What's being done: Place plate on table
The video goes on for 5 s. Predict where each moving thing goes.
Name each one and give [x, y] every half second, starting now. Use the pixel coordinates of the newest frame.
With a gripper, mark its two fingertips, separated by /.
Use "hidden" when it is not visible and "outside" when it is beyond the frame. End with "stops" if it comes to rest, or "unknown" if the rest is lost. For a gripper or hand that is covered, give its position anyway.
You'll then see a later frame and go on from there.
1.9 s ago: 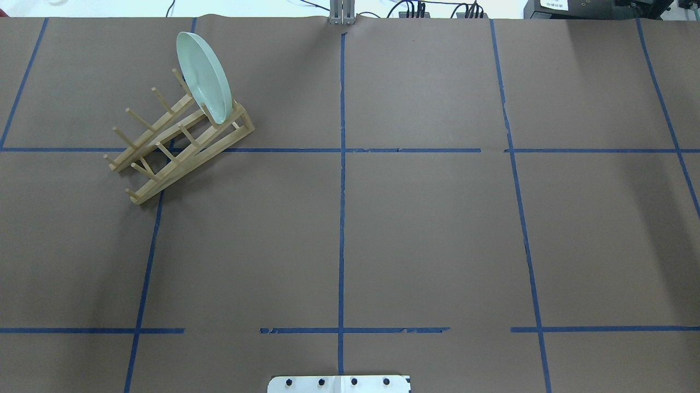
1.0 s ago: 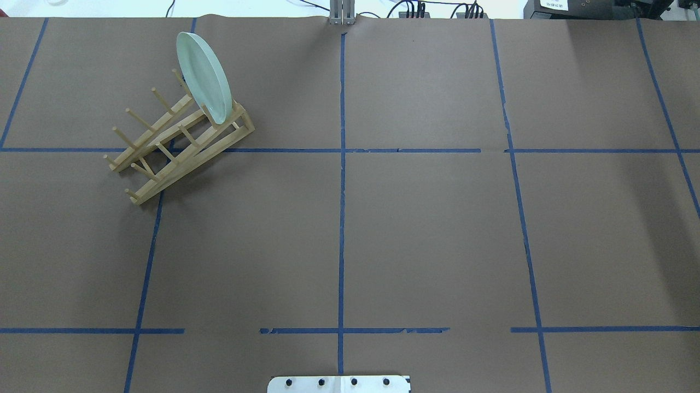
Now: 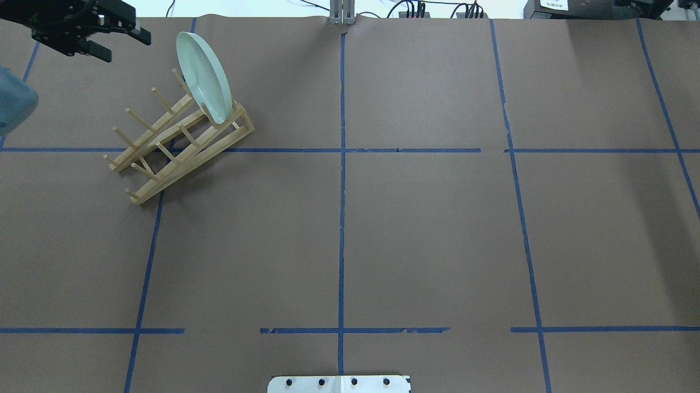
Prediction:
pale green plate: [205, 77] [205, 77] [205, 77] [205, 77] [205, 77] [202, 68] [186, 51] [147, 18] [158, 29] [200, 85] [224, 126]
robot's left gripper: [114, 58]/[151, 42] [174, 70]/[200, 39] [190, 72]/[210, 39] [203, 63]/[215, 45] [209, 51]/[211, 49] [198, 43]/[199, 40] outside outside outside [240, 78]/[244, 78] [251, 129]/[254, 130]

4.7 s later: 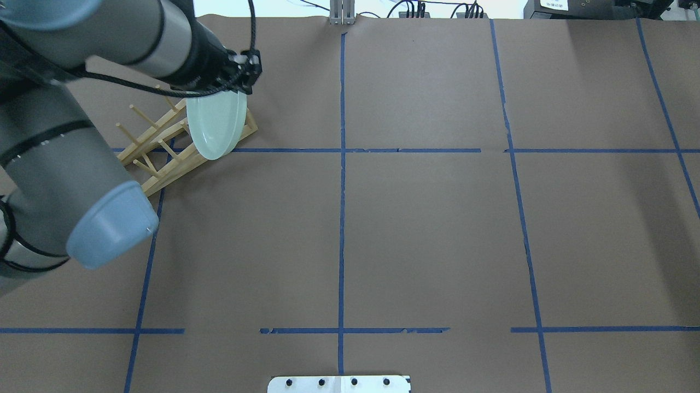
pale green plate: [217, 107] [228, 139] [240, 172] [252, 204] [253, 208] stops
robot's left gripper: [251, 110]/[254, 110] [256, 148]/[259, 150] [276, 199]/[278, 201] [283, 230]/[285, 231] [278, 229]/[292, 241] [280, 214]/[316, 240] [236, 143]/[281, 161] [99, 69]/[145, 86] outside outside outside

